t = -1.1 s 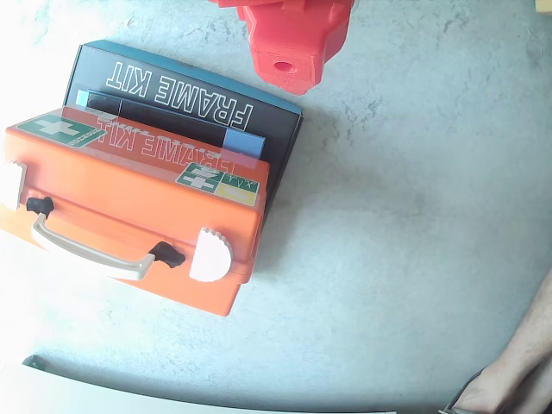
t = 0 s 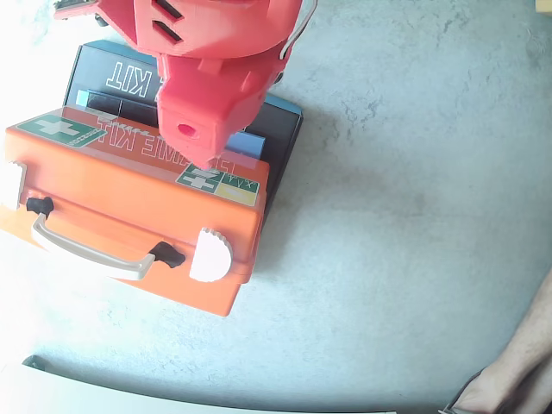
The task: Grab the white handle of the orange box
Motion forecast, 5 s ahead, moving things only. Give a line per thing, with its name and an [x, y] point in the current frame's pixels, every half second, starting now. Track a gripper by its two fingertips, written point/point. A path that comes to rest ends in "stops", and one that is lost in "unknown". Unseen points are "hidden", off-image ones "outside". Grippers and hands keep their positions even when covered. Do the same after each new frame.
orange first aid box with white handle: [136, 209] [136, 209] [136, 209] [136, 209] [136, 209] [136, 209] [136, 209] [136, 209] [136, 209] [141, 201] [147, 190]
red robot gripper: [204, 169]/[208, 164] [156, 185]/[161, 179] [136, 222]/[141, 216] [114, 256]/[122, 247] [96, 289]/[108, 271] [101, 289]/[121, 252] [99, 298]/[126, 244] [104, 297]/[130, 239] [106, 304]/[124, 265] [106, 297]/[116, 280] [113, 265]/[121, 256]

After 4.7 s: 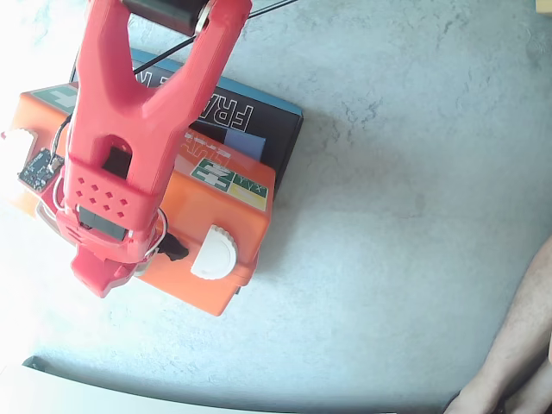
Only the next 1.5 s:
orange first aid box with white handle: [144, 197] [149, 185] [207, 215] [211, 221]
red robot gripper: [106, 291]/[114, 279] [118, 248]/[126, 240] [103, 291]/[114, 281] [63, 359]/[82, 348]

